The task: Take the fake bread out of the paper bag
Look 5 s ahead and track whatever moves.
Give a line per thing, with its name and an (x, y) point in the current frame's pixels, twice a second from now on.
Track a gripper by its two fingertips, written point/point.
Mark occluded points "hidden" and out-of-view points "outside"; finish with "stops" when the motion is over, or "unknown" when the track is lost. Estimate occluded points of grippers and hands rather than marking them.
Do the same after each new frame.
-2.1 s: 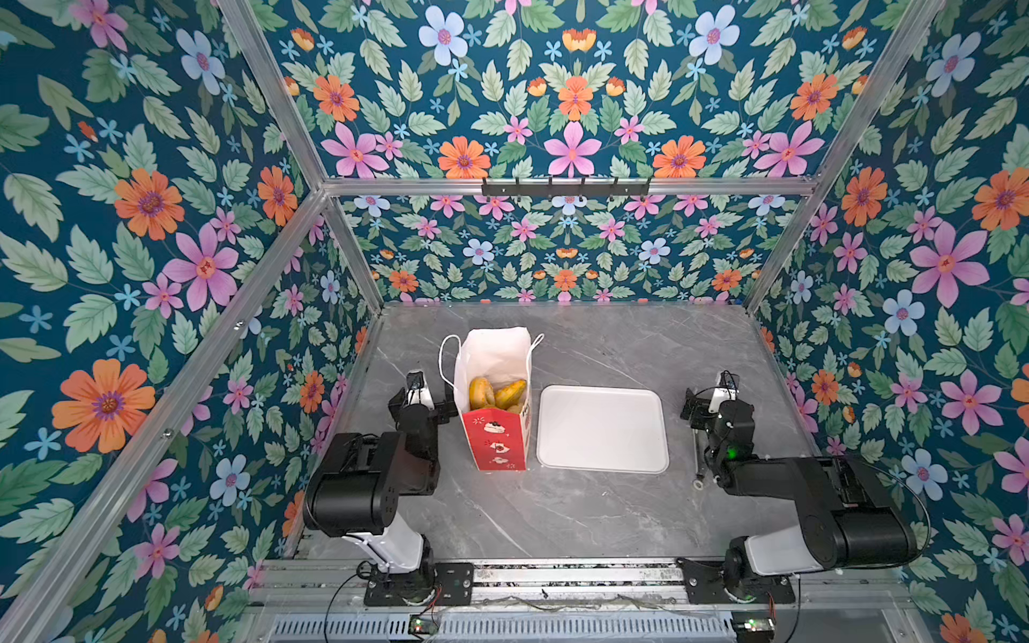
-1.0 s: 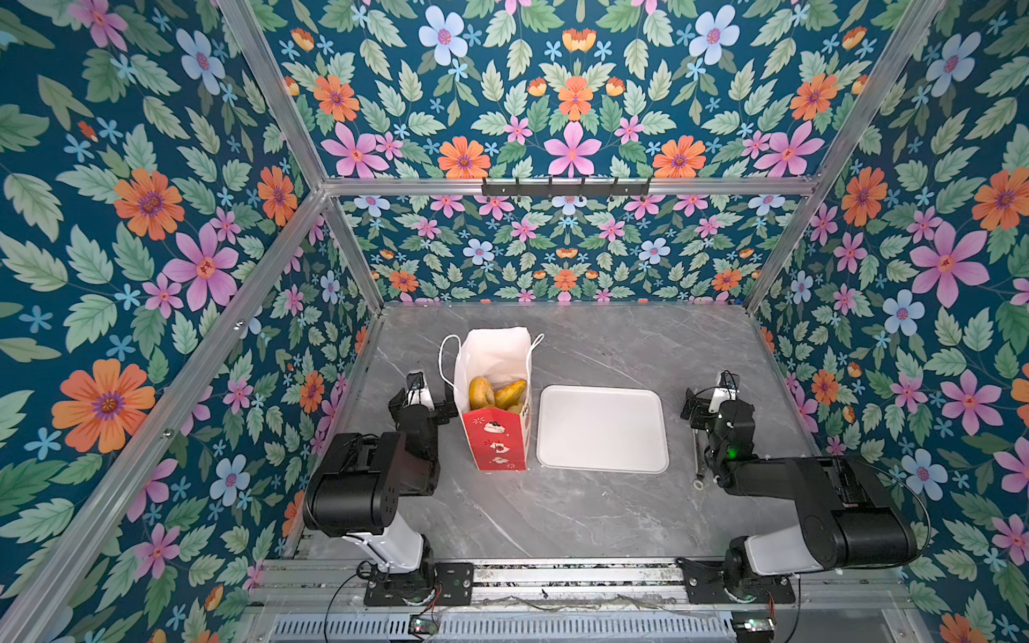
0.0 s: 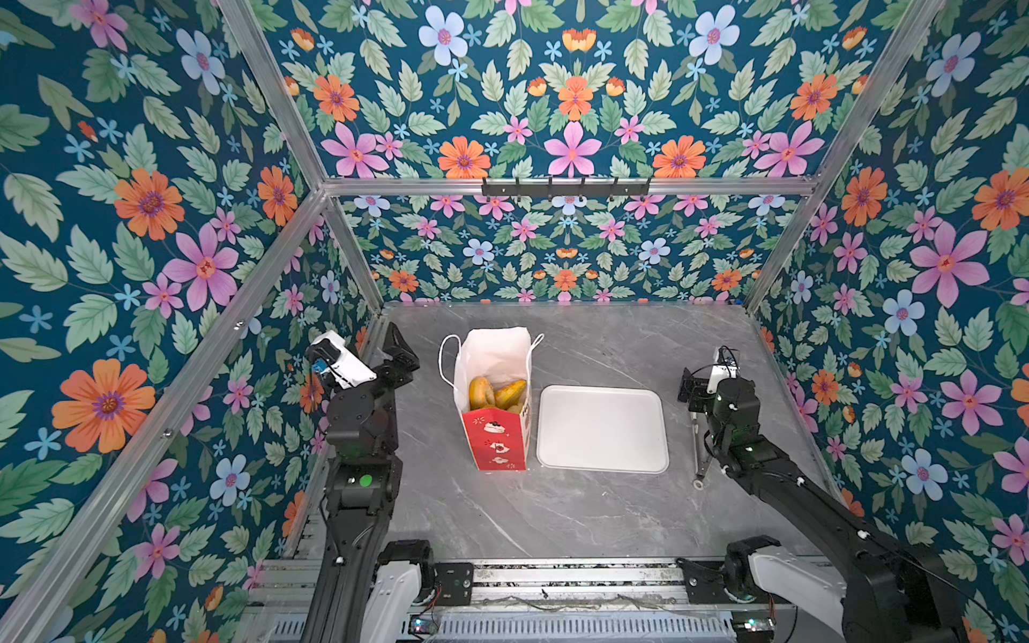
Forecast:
red and white paper bag: (495, 402) (495, 402) (495, 402) (494, 401) (493, 398) (484, 378) (475, 338) (474, 322) (466, 327) (481, 355) (488, 372)
round ridged bread roll: (481, 394) (481, 394) (481, 394) (481, 393) (481, 390) (474, 373) (465, 336) (463, 319) (455, 331) (471, 364) (479, 380)
ring-shaped bread: (510, 394) (510, 394) (510, 394) (508, 395) (506, 396) (494, 378) (477, 338) (472, 321) (469, 325) (487, 349) (497, 364)
robot's left gripper: (359, 343)/(396, 325) (433, 376)/(461, 369) (443, 380)/(465, 375) (451, 376)/(468, 372) (462, 365)/(463, 365) (460, 335)/(460, 335) (467, 290)/(467, 290) (449, 266)/(449, 266) (465, 296)/(465, 296) (488, 324)/(488, 324) (505, 351)/(505, 351)
robot's right gripper: (687, 371)/(729, 375) (693, 381)/(735, 388) (691, 391)/(732, 398) (691, 395)/(732, 403) (693, 396)/(733, 405) (692, 397)/(732, 406) (691, 398)/(732, 406) (692, 397)/(732, 406) (691, 402)/(729, 412) (689, 401)/(727, 413) (711, 414)/(752, 435)

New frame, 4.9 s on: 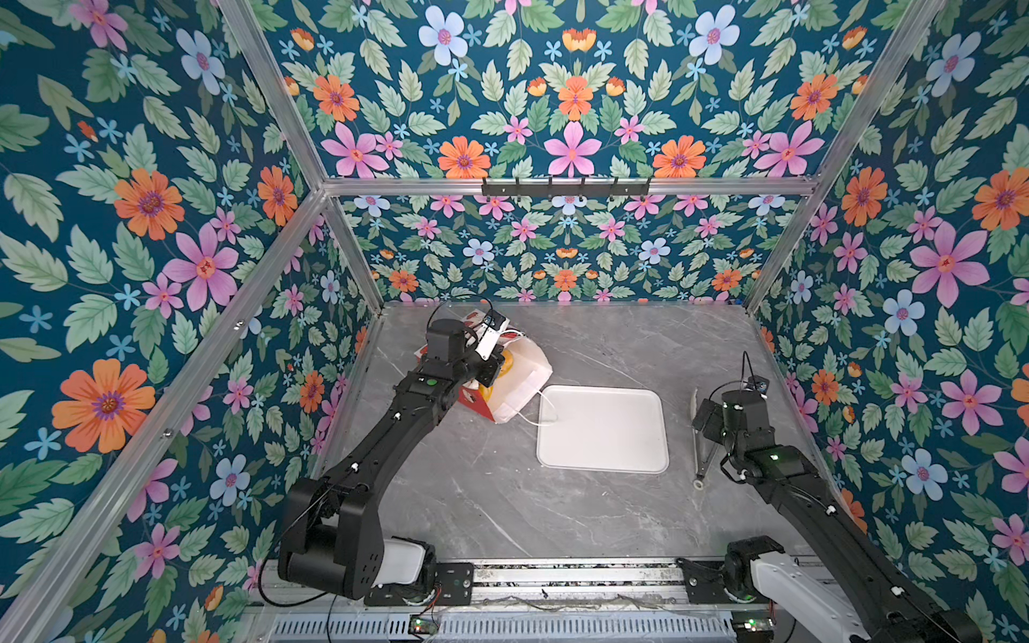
tongs with cream tips: (699, 437) (699, 437) (699, 437) (699, 437) (701, 437) (702, 433) (670, 417) (593, 426) (547, 433) (529, 421) (529, 418)
robot's right gripper: (704, 408)/(747, 426) (698, 428)/(734, 448) (690, 433)/(722, 448) (685, 446)/(718, 461) (688, 450)/(715, 464) (703, 453)/(707, 455) (668, 424)/(675, 425) (595, 454)/(600, 451) (555, 452)/(559, 449) (534, 437)/(539, 436) (536, 437)/(542, 436)

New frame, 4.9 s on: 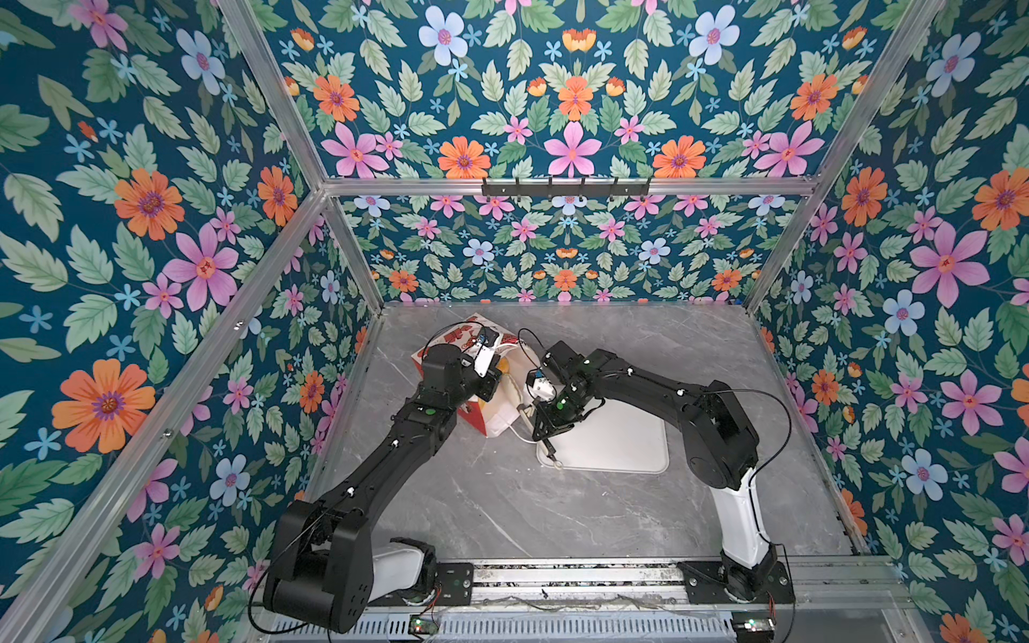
round ridged bread roll: (479, 389) (479, 389) (479, 391) (479, 392) (479, 392) (479, 392) (479, 394) (483, 401) (487, 405) stops

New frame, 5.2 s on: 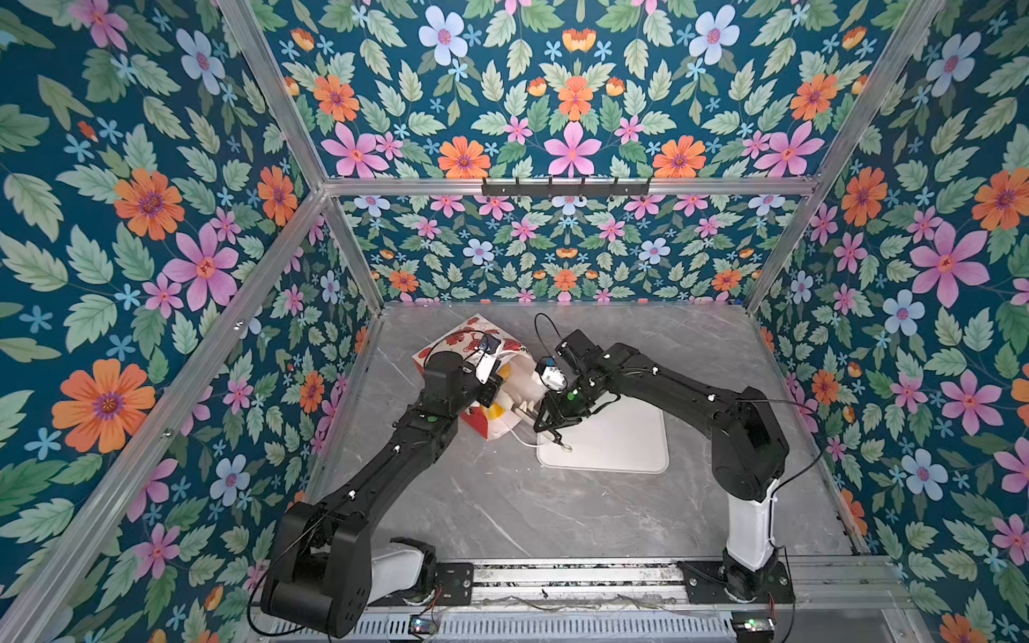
tongs with cream tips: (527, 413) (527, 408) (531, 403) (529, 401) (524, 400) (527, 400) (534, 400) (542, 400) (588, 418) (635, 435) (663, 445)
round ridged bread roll: (490, 407) (492, 405) (492, 405) (492, 405) (492, 405) (494, 404) (498, 401) (502, 399) (552, 405) (603, 412) (634, 416)
robot's right gripper: (536, 428)/(545, 427) (537, 424)/(546, 423) (541, 418)/(551, 416) (540, 416)/(550, 414) (536, 415)/(547, 413) (537, 417)/(544, 416) (542, 415)/(549, 414) (555, 416)/(562, 415) (603, 432)/(611, 431) (653, 456)/(661, 457) (664, 458)/(672, 461)

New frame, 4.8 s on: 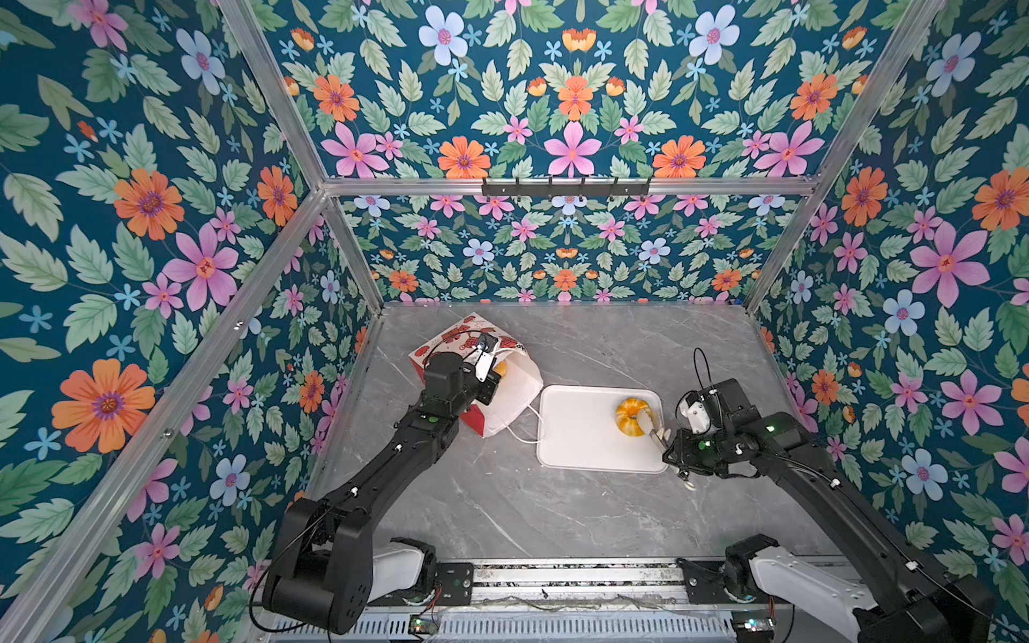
tongs with cream tips: (662, 445) (664, 445) (663, 428) (641, 415) (586, 408) (551, 397) (529, 389) (520, 380) (516, 378) (517, 380) (532, 384)
robot's right gripper: (664, 459)/(673, 461) (666, 457)/(675, 460) (667, 445)/(683, 450) (649, 430)/(663, 431) (591, 424)/(600, 423) (559, 412)/(567, 410) (538, 401)/(547, 399) (536, 390)/(546, 388) (529, 389)/(540, 389) (529, 391)/(537, 391) (539, 393)/(547, 393)

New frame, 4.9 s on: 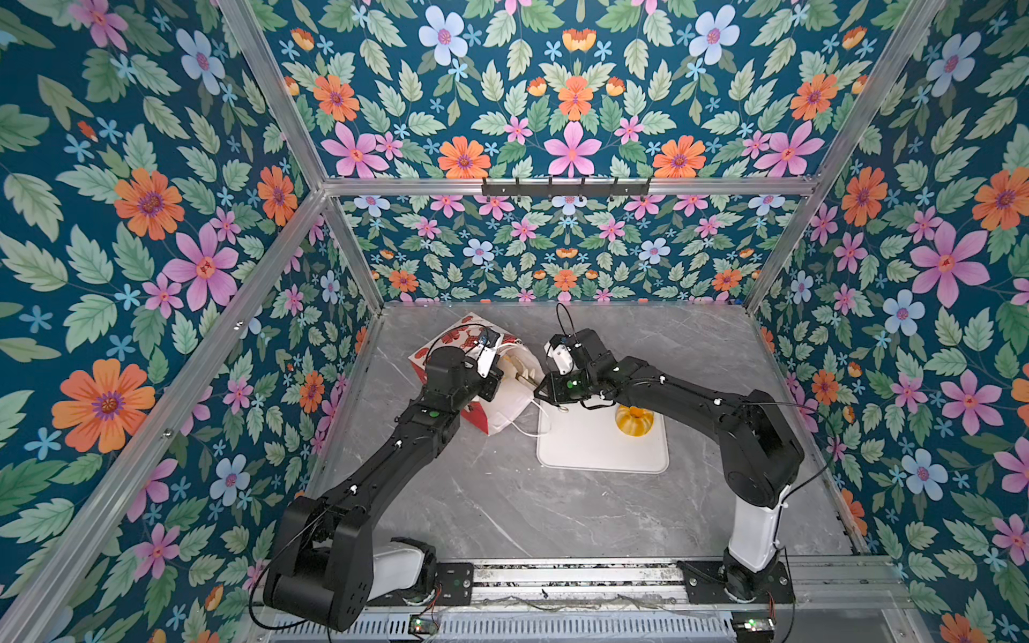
tongs with cream tips: (526, 381) (556, 397) (586, 413) (608, 425) (618, 425) (618, 424) (615, 424) (603, 420) (601, 416) (586, 411) (542, 405)
ring-shaped bread: hidden hidden (553, 395) (570, 406) (582, 406) (584, 405) (582, 405) (566, 406) stops
robot's right gripper: (536, 392)/(544, 391) (559, 405)/(567, 405) (596, 430)/(604, 429) (613, 444)/(623, 443) (620, 439)/(629, 439) (622, 437)/(634, 437) (617, 438)/(630, 438) (604, 435)/(615, 435) (605, 426)/(616, 426) (593, 424)/(603, 422) (539, 413)/(549, 407)

